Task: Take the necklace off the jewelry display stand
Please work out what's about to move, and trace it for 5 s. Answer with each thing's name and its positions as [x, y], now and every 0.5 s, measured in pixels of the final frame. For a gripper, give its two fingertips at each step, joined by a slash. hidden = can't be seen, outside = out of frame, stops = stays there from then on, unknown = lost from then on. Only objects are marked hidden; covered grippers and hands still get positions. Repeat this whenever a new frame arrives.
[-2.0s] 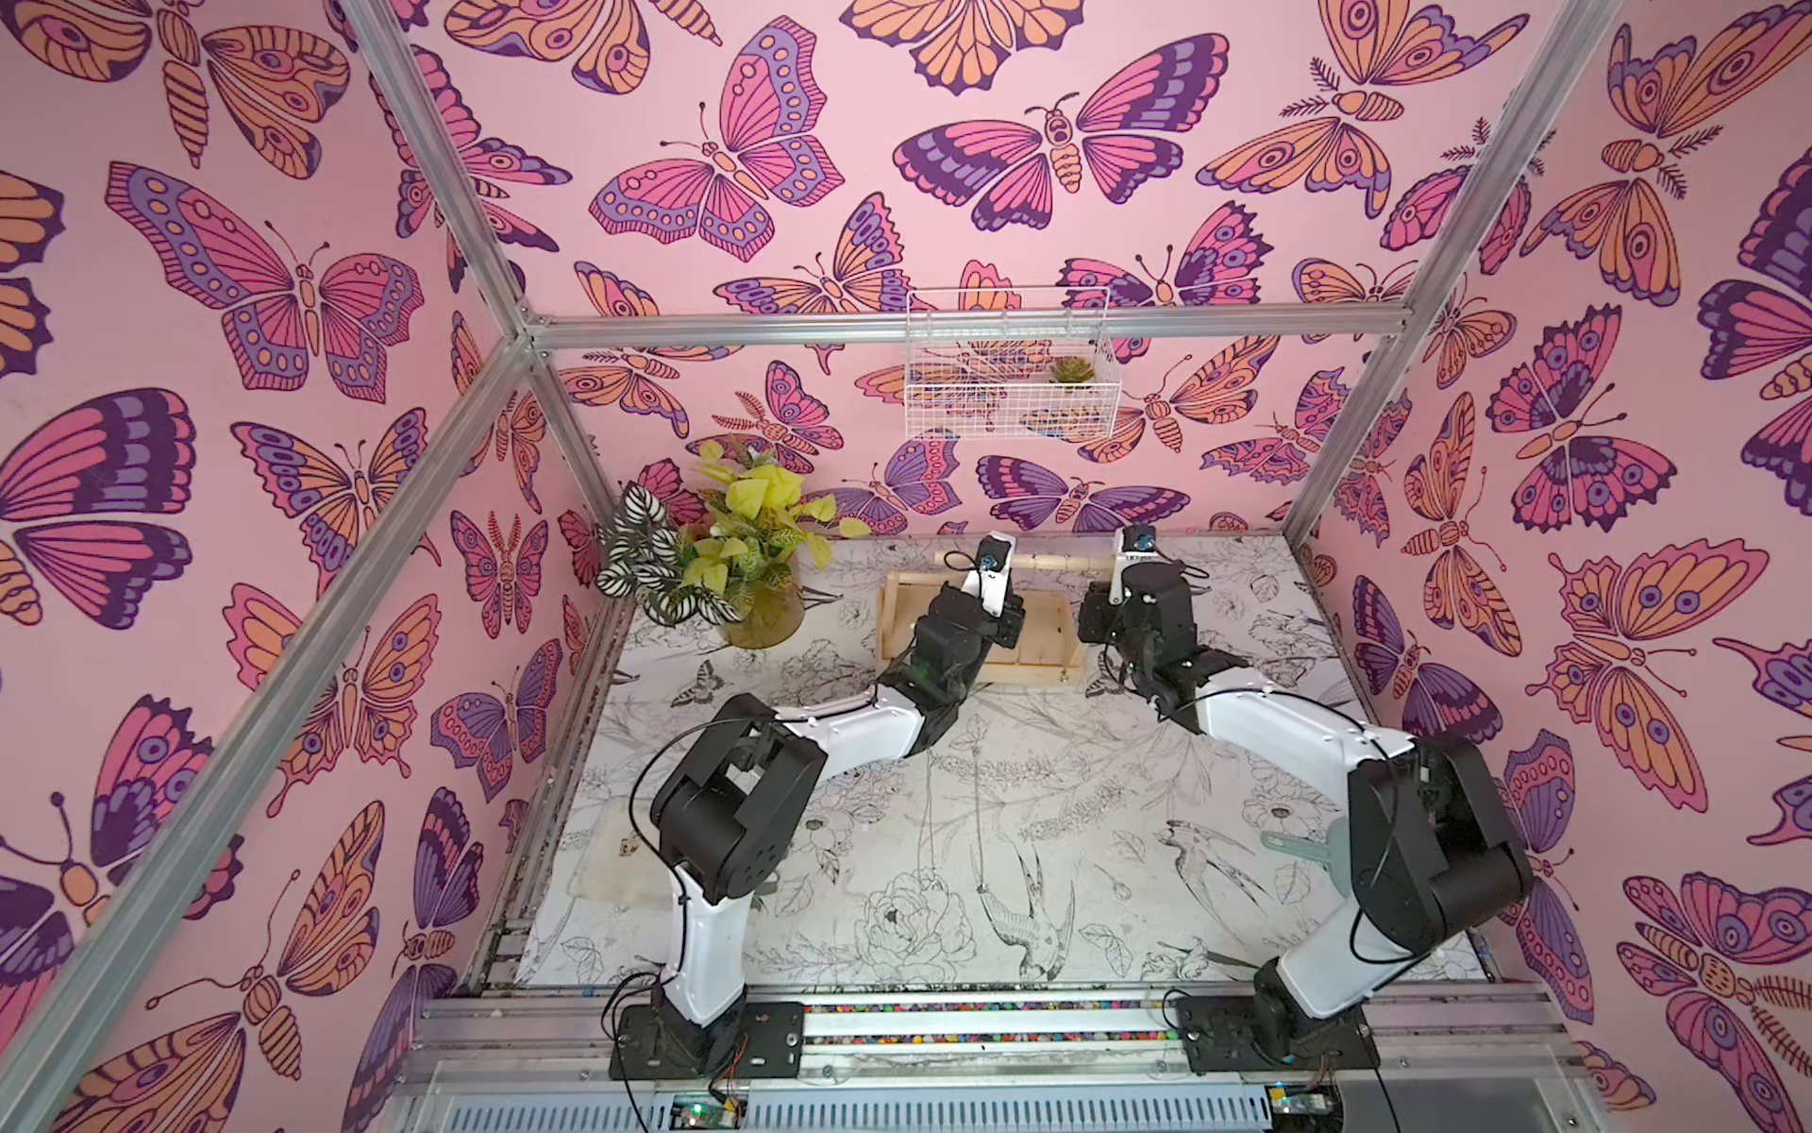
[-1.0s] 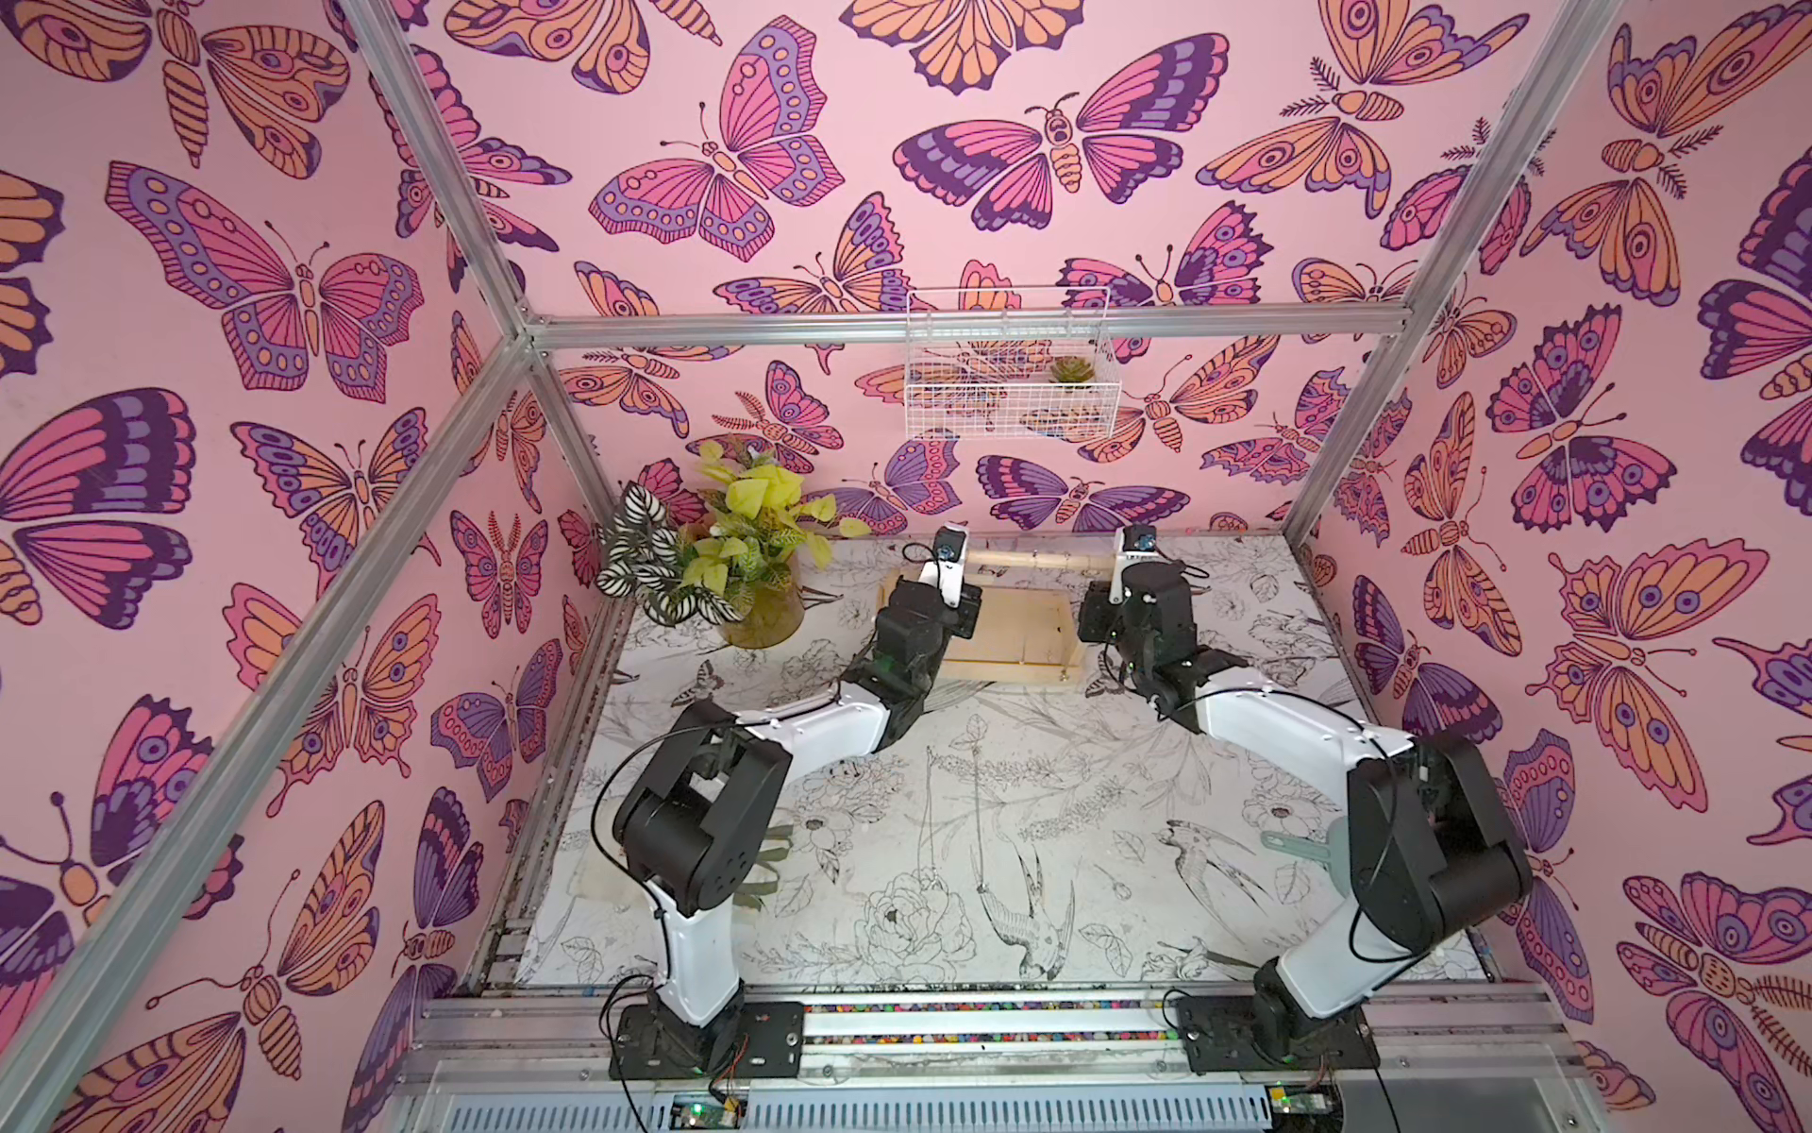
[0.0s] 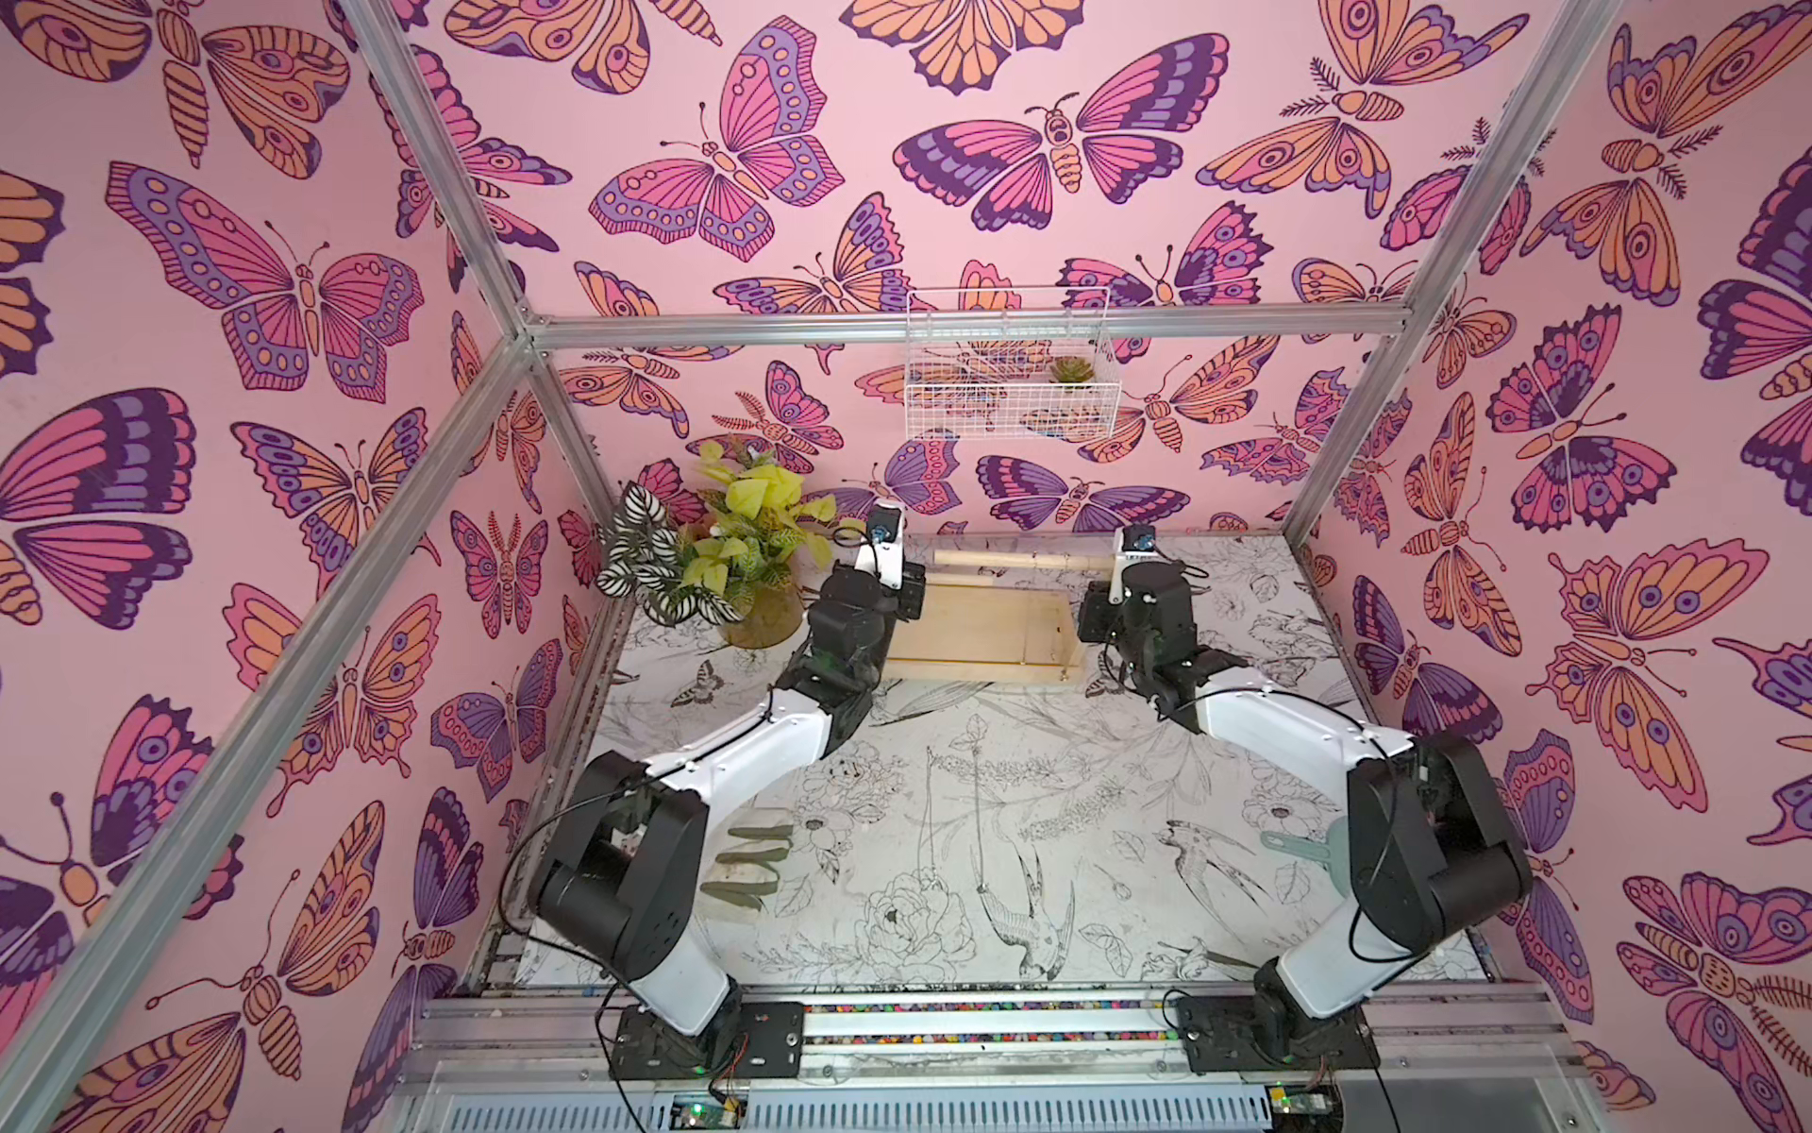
thin gold chain necklace: hidden hidden hidden hidden hidden [1042, 858] [1037, 837] [1032, 816] [1014, 799] [997, 798] [991, 804]
robot's left gripper: [897, 532]/[899, 532] [905, 569]/[907, 570] [930, 626]/[932, 627] [936, 635]/[937, 636] [1001, 718]/[1003, 719] [1059, 839]/[1060, 841] [1053, 862]/[1057, 867] [1055, 798]/[1056, 799] [981, 723]/[1013, 739] [933, 748]/[966, 763] [925, 752]/[958, 766]
robot's right gripper: [1089, 587]/[1101, 588] [1081, 582]/[1093, 582] [1070, 592]/[1086, 591] [1055, 613]/[1088, 612] [1106, 646]/[1143, 647] [1137, 681]/[1175, 684] [1139, 691]/[1175, 694] [1124, 713]/[1156, 715] [1070, 806]/[1096, 802] [1027, 865]/[1056, 854] [1033, 873]/[1058, 864]

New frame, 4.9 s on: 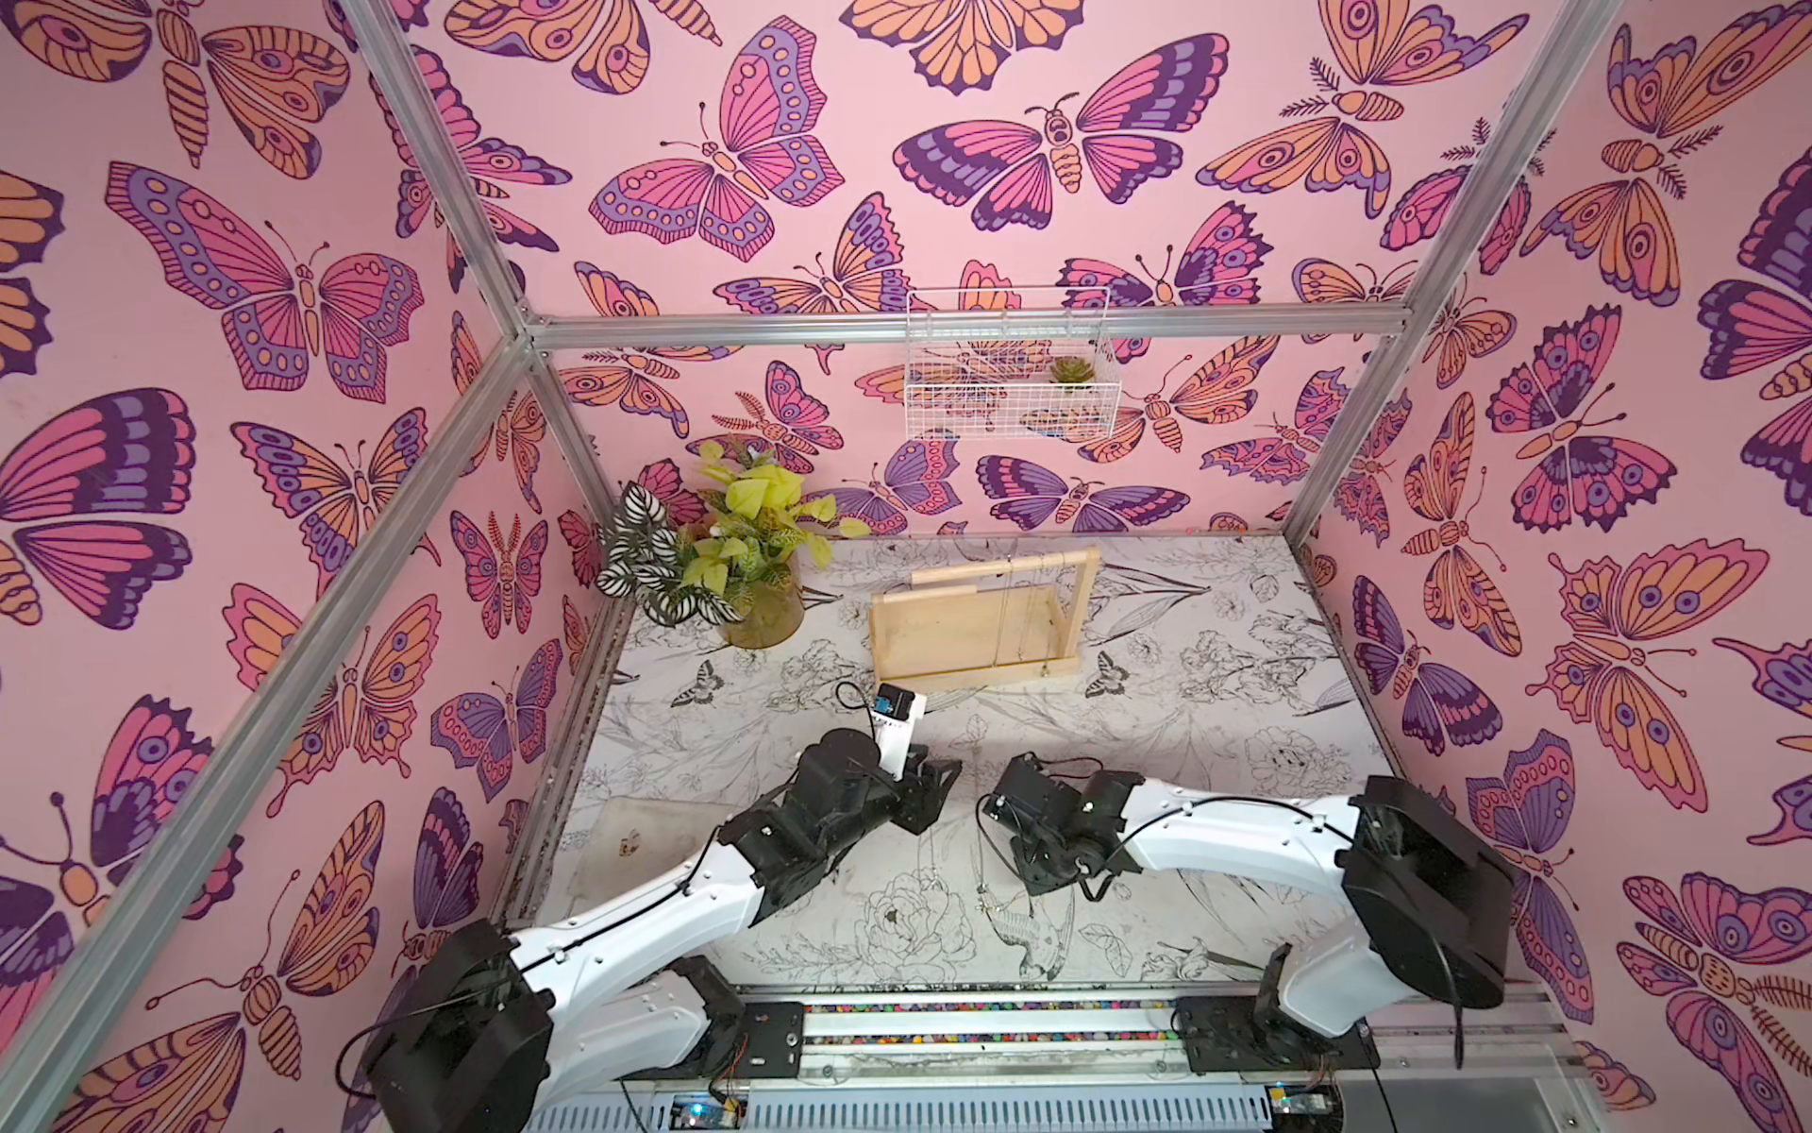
thin gold chain necklace: [991, 804] [991, 804] [997, 804] [1025, 827] stops
robot's left gripper: [926, 750]/[959, 764] [926, 753]/[957, 766] [926, 756]/[957, 769] [924, 754]/[956, 766] [918, 755]/[950, 767] [911, 751]/[942, 762] [908, 753]/[940, 764] [910, 754]/[941, 765] [906, 756]/[936, 767] [904, 760]/[935, 770] [935, 785]/[966, 801]
robot's right gripper: [1032, 868]/[1056, 859] [1039, 866]/[1048, 864] [1051, 854]/[1052, 854] [1059, 816]/[1061, 816] [1039, 768]/[1041, 768] [1016, 743]/[1018, 743] [1008, 750]/[1036, 744] [1019, 816]/[1048, 807] [1006, 771]/[1033, 764] [1008, 748]/[1032, 738] [1004, 746]/[1029, 737]

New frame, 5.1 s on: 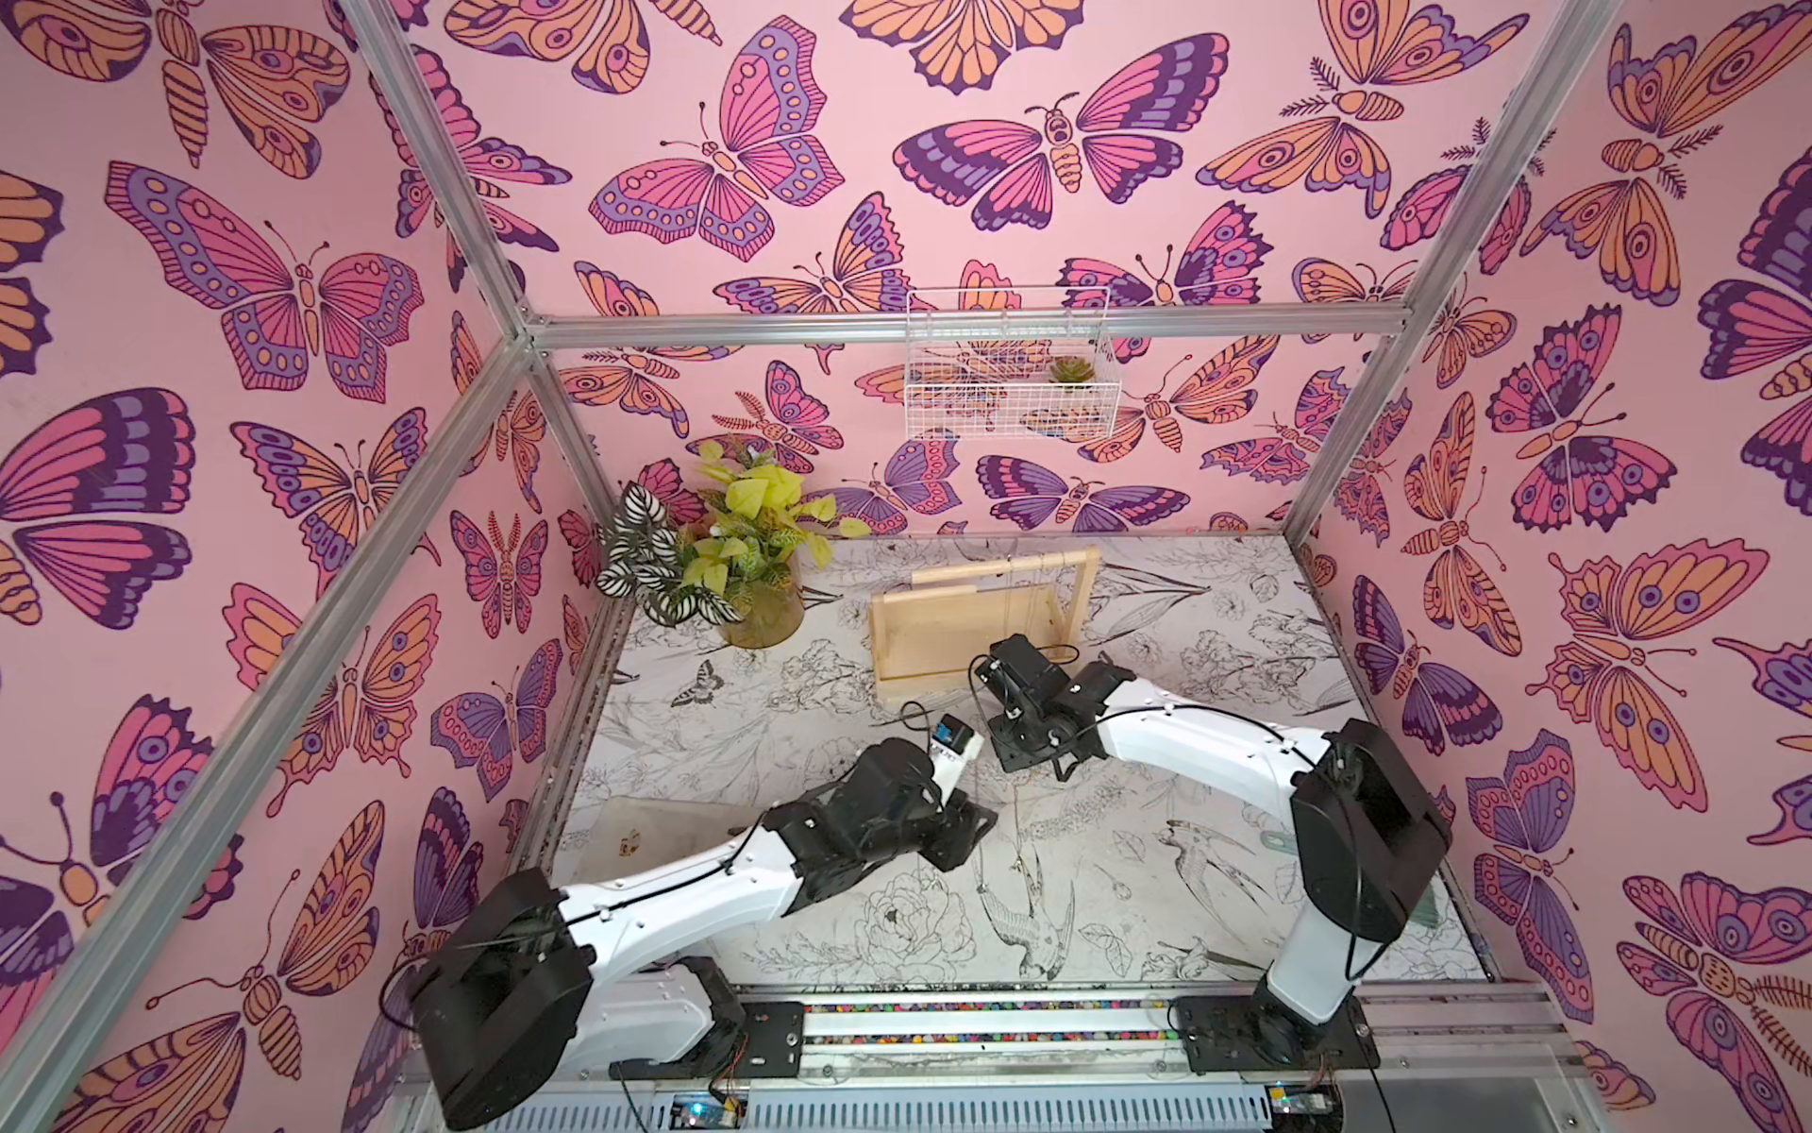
robot's left gripper: [966, 798]/[993, 817] [995, 799]/[1012, 814] [924, 755]/[947, 763] [917, 772]/[939, 780] [911, 776]/[933, 785] [902, 786]/[924, 794] [899, 795]/[920, 802] [907, 764]/[938, 773] [974, 658]/[1011, 674] [991, 598]/[1032, 610] [968, 619]/[1011, 632]
robot's right gripper: [1004, 746]/[1029, 737] [1022, 730]/[1041, 727] [1022, 850]/[1037, 844] [1008, 853]/[1024, 848] [1014, 862]/[1022, 860] [1015, 877]/[1023, 875] [1026, 895]/[1042, 890] [1034, 703]/[1064, 699] [1095, 649]/[1117, 651] [1079, 638]/[1102, 641] [1065, 607]/[1089, 609]

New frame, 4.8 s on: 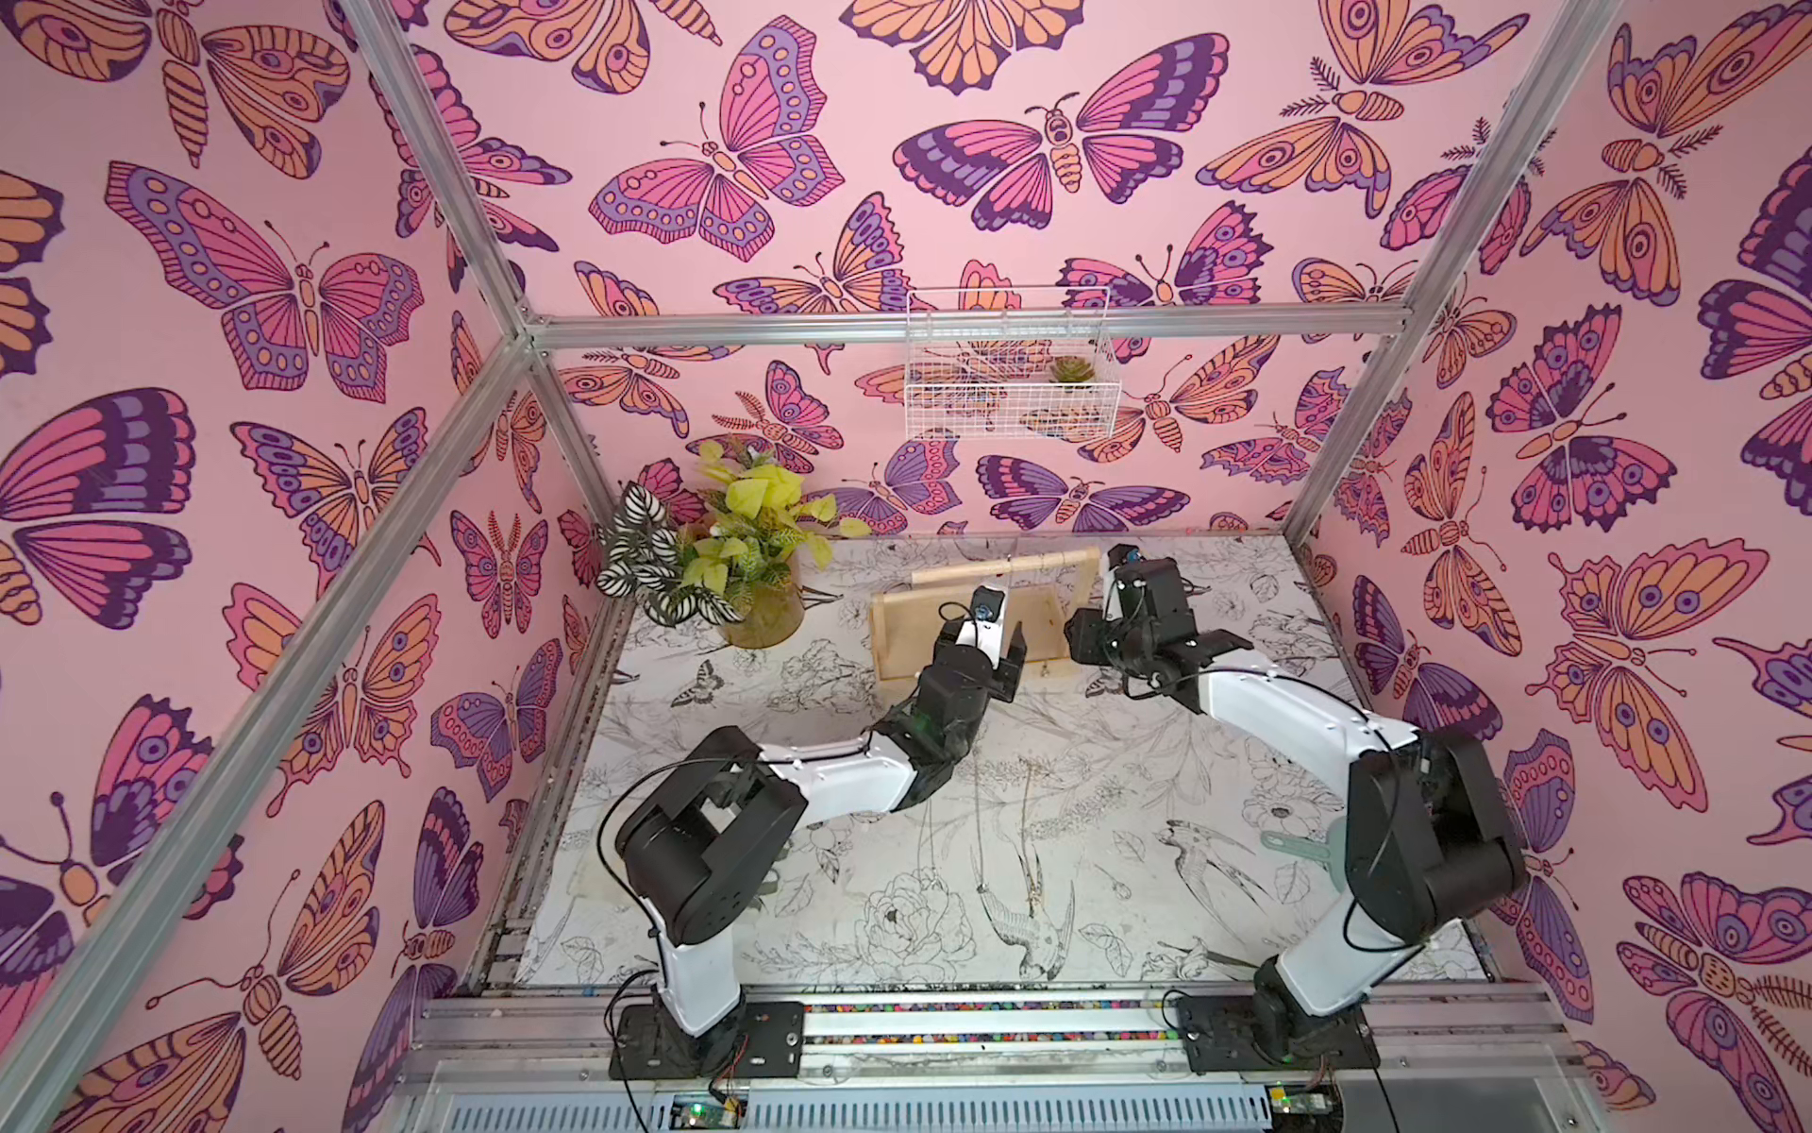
wooden jewelry display stand: [982, 620] [980, 617] [1002, 657] [1002, 674] [999, 674] [988, 655] [981, 645] stops
thin silver chain necklace: hidden [997, 617] hidden hidden hidden hidden hidden hidden [913, 786] [918, 803] [923, 812]
robot's left gripper: [979, 613]/[1020, 625] [957, 630]/[1000, 643] [952, 641]/[996, 653] [938, 649]/[984, 661] [913, 642]/[954, 652] [900, 607]/[939, 615] [893, 585]/[928, 593] [888, 631]/[938, 642] [860, 729]/[906, 736] [852, 745]/[899, 750] [849, 745]/[896, 750]
robot's right gripper: [1065, 627]/[1092, 629] [1067, 598]/[1080, 600] [1094, 634]/[1107, 638] [1074, 638]/[1089, 644] [1126, 627]/[1144, 634] [1135, 644]/[1155, 650] [1133, 666]/[1152, 671] [1116, 683]/[1134, 686] [992, 787]/[1002, 784] [940, 824]/[943, 822] [939, 818]/[945, 816]

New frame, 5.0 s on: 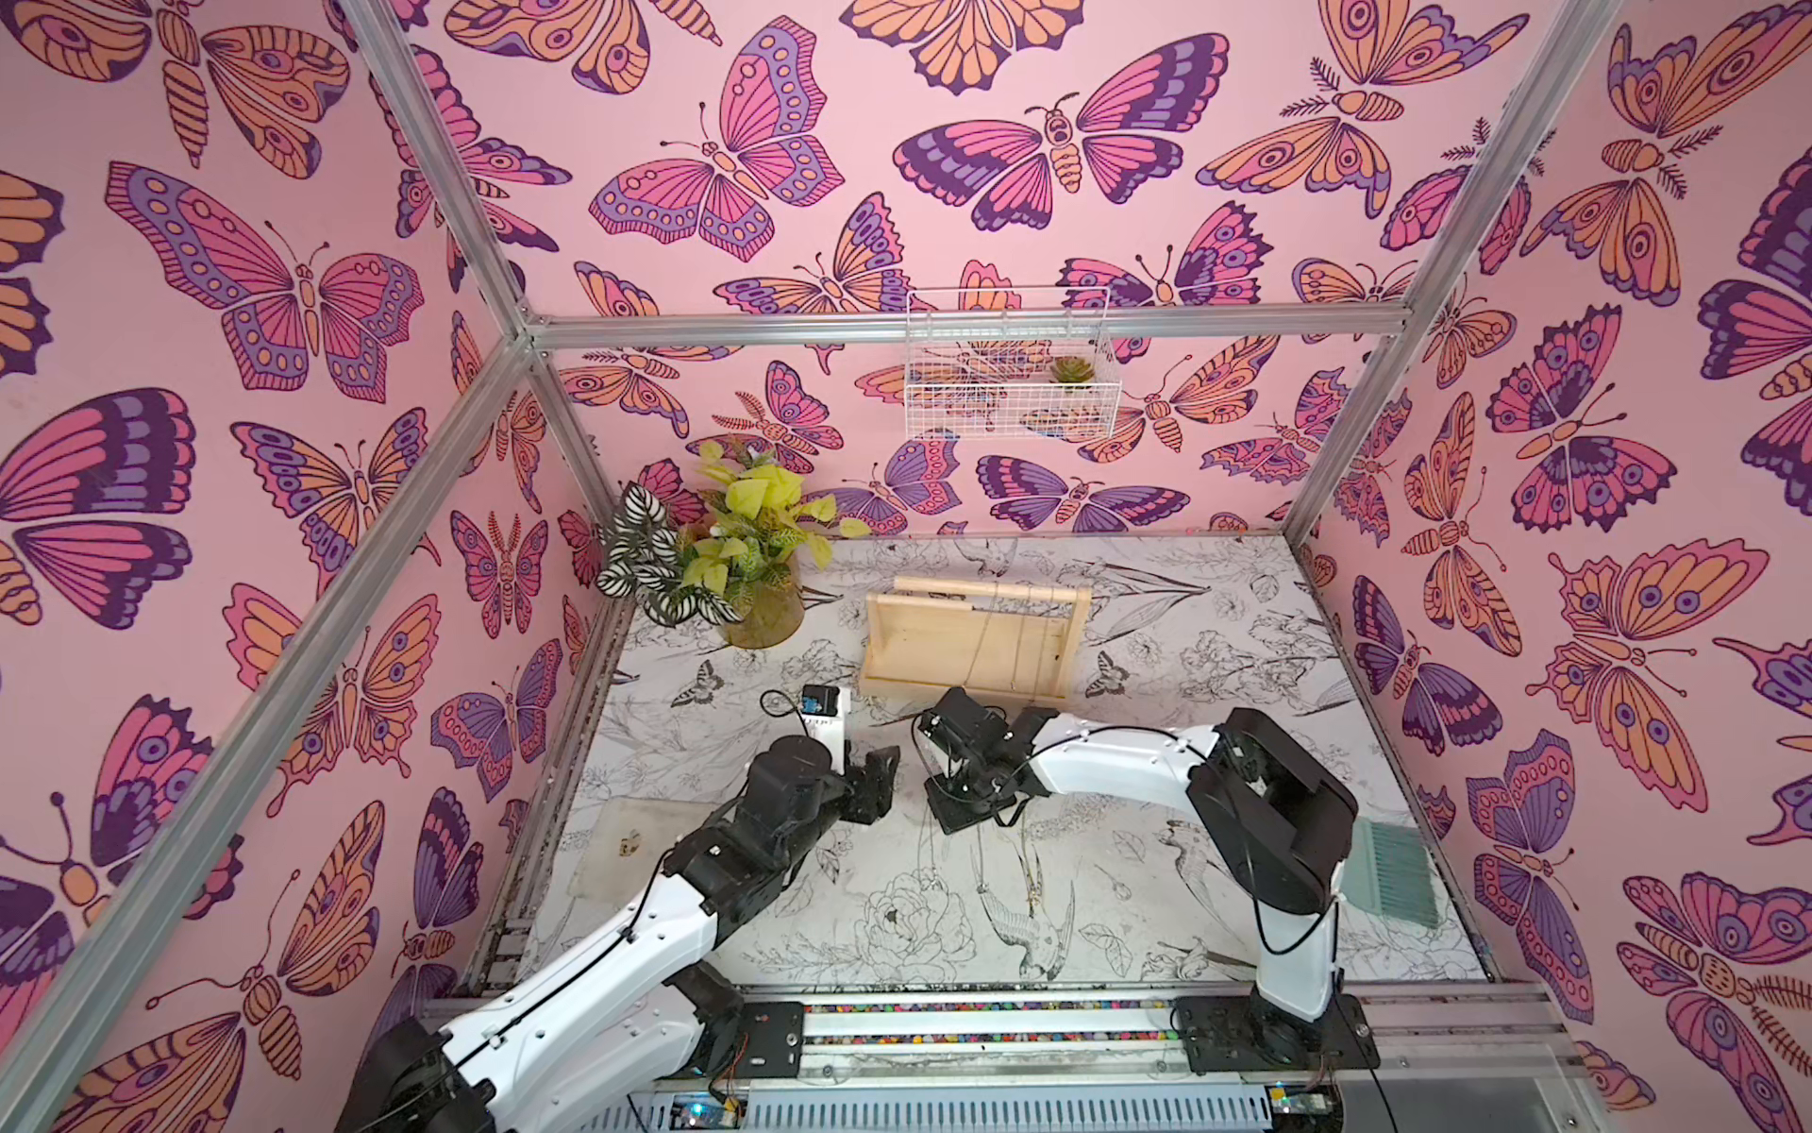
robot's left gripper: [849, 745]/[896, 750] [848, 746]/[895, 752] [847, 748]/[894, 754] [845, 751]/[893, 758] [846, 753]/[893, 759] [846, 752]/[893, 759] [846, 752]/[893, 758] [845, 750]/[899, 758] [935, 705]/[981, 726] [974, 610]/[1019, 629] [972, 590]/[1011, 605]
robot's right gripper: [940, 817]/[945, 815] [933, 790]/[940, 788] [926, 766]/[932, 763] [932, 762]/[939, 759] [941, 763]/[952, 759] [941, 771]/[956, 765] [934, 757]/[950, 751] [948, 753]/[964, 746] [1088, 681]/[1107, 679] [1140, 708]/[1159, 708] [1142, 711]/[1161, 711]

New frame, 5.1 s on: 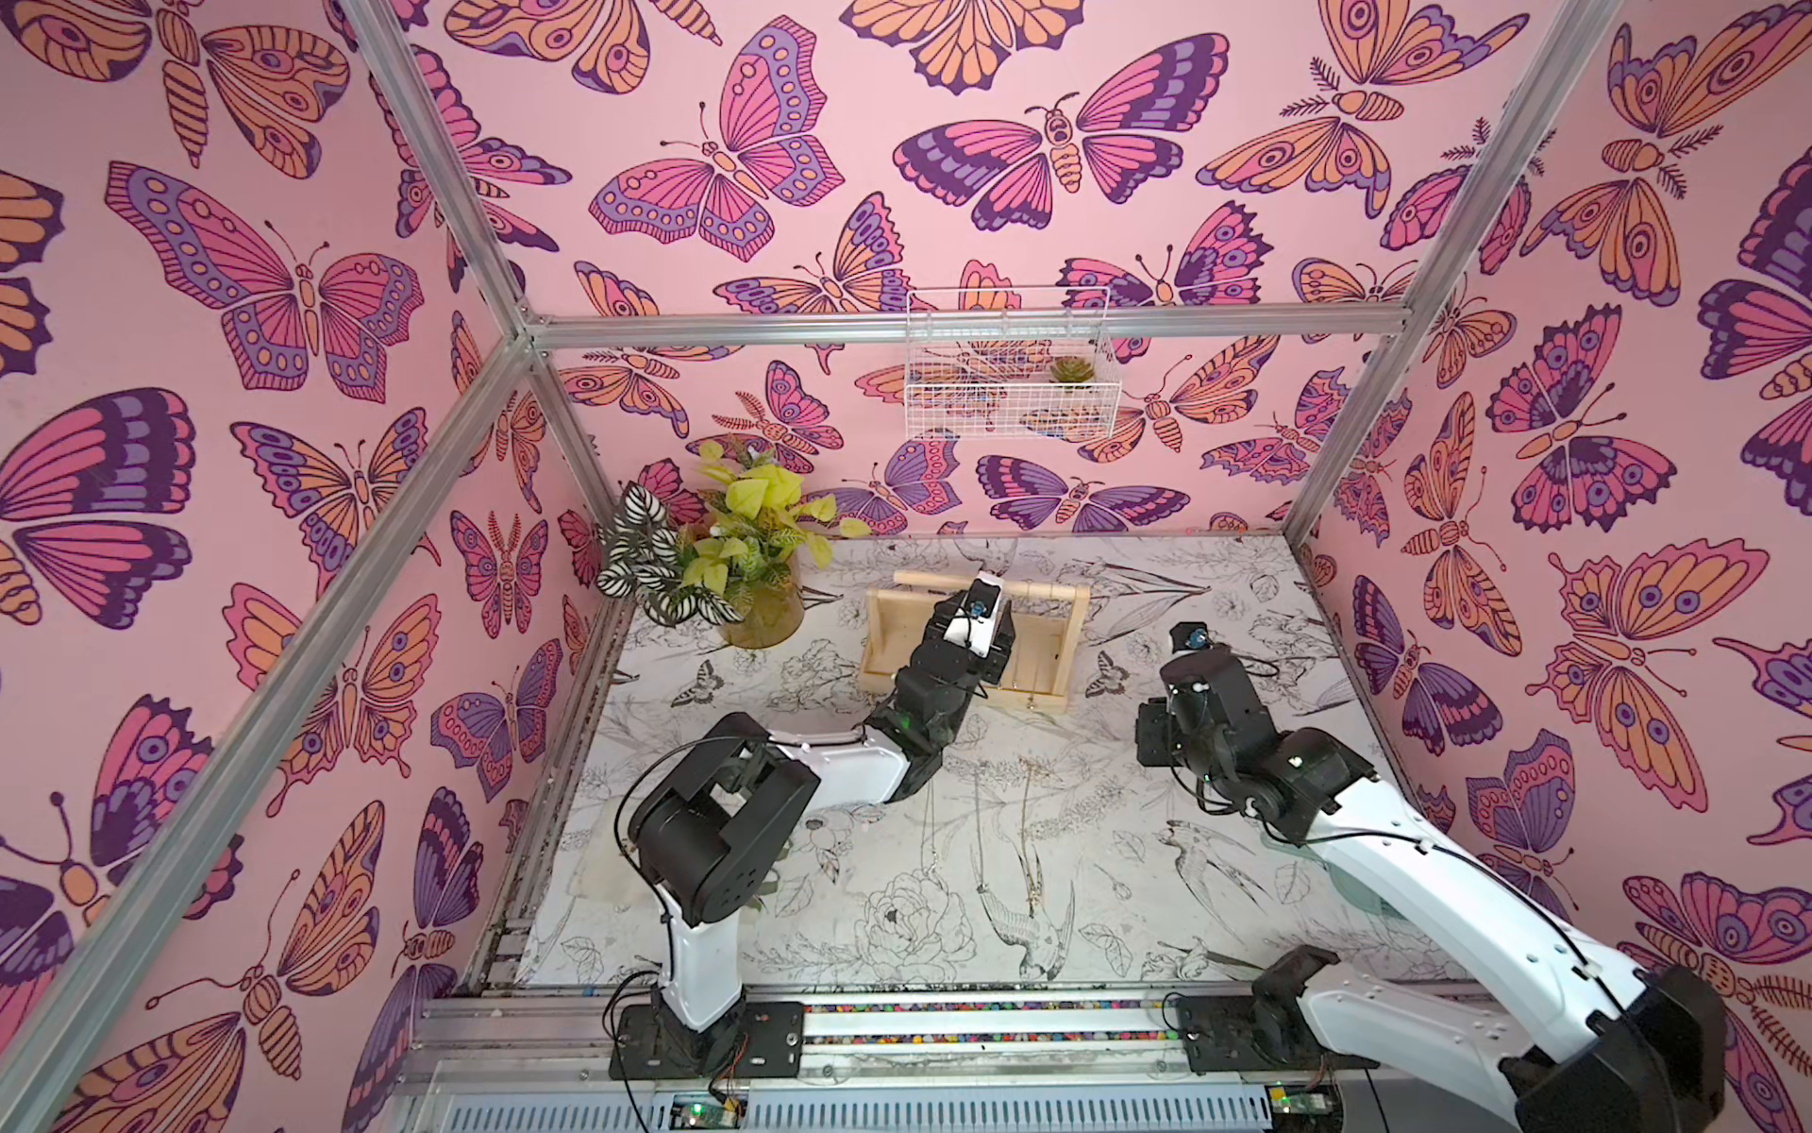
robot's left gripper: [971, 588]/[1009, 603] [986, 588]/[987, 588] [954, 581]/[955, 582] [920, 562]/[921, 562] [834, 537]/[835, 538] [853, 527]/[854, 527] [964, 630]/[965, 631] [929, 724]/[930, 725] [892, 791]/[892, 792] [851, 822]/[852, 822] [855, 832]/[856, 833]
robot's right gripper: [1142, 713]/[1161, 713] [1139, 716]/[1157, 717] [1137, 718]/[1155, 718] [1130, 721]/[1147, 721] [1126, 723]/[1143, 723] [1122, 726]/[1139, 725] [1146, 719]/[1164, 719] [1169, 729]/[1187, 729] [1171, 752]/[1189, 753] [1172, 770]/[1190, 770] [1166, 766]/[1184, 767]

